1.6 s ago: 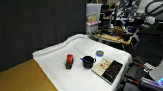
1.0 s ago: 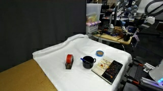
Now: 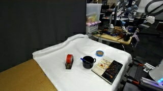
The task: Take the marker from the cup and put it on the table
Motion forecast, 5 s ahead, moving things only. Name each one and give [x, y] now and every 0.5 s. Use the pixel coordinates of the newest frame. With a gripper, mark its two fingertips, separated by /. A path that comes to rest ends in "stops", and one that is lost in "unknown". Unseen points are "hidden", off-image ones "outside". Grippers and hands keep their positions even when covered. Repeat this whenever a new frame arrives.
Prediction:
gripper: [133, 32]/[132, 35] [119, 28]/[118, 33] [114, 27]/[113, 32] [114, 27]/[113, 32] [114, 27]/[113, 32] [114, 27]/[113, 32] [111, 26]/[110, 31] [111, 26]/[109, 31] [111, 26]/[109, 31] [109, 27]/[107, 32] [104, 28]/[103, 34]

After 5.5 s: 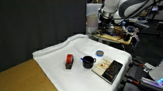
gripper: [103, 28]/[102, 34] [103, 28]/[102, 34] [100, 30]/[99, 36] [96, 32]/[96, 39] [95, 33]/[94, 40] [95, 35]/[95, 42] [95, 41]/[96, 47] [95, 44]/[97, 50] [95, 44]/[96, 50] [91, 44]/[92, 51] [89, 45]/[91, 52]

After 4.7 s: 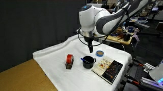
gripper: [89, 45]/[91, 52] [89, 45]/[91, 52] [88, 45]/[90, 52] [85, 45]/[86, 51] [83, 46]/[84, 53] [83, 46]/[84, 53] [82, 46]/[83, 53] [79, 47]/[80, 53] [79, 47]/[79, 53] [79, 47]/[79, 53] [80, 49]/[80, 55]

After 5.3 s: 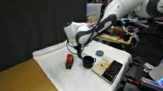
gripper: [81, 51]/[81, 58] [82, 54]/[83, 60] stops

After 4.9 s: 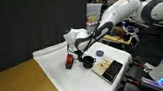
black marker with blue cap: [86, 61] [86, 61] [86, 61] [86, 61] [86, 61] [84, 58] [81, 53] [81, 49] [83, 47] [86, 47] [87, 46]
gripper: [81, 55]/[82, 61] [81, 55]/[82, 61] [82, 56]/[82, 61] [82, 58]/[82, 59] [82, 58]/[82, 59] [80, 55]/[80, 56] [76, 49]/[76, 50] [77, 44]/[77, 45] [80, 43]/[80, 44] [83, 43]/[83, 44] [84, 41]/[84, 42]

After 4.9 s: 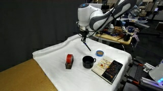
black marker with blue cap: [87, 47] [88, 44] [88, 44] [88, 45] [85, 47] [83, 48] [79, 49] [79, 49] [78, 51] [78, 54] [84, 62]
gripper: [84, 42]/[84, 43] [84, 39]/[84, 40] [86, 39]/[86, 40] [85, 39]/[84, 40] [82, 42]/[81, 44] [80, 43]/[79, 44] [74, 44]/[74, 46] [73, 44]/[73, 46] [73, 45]/[73, 46] [72, 48]/[72, 50] [78, 60]/[79, 61]

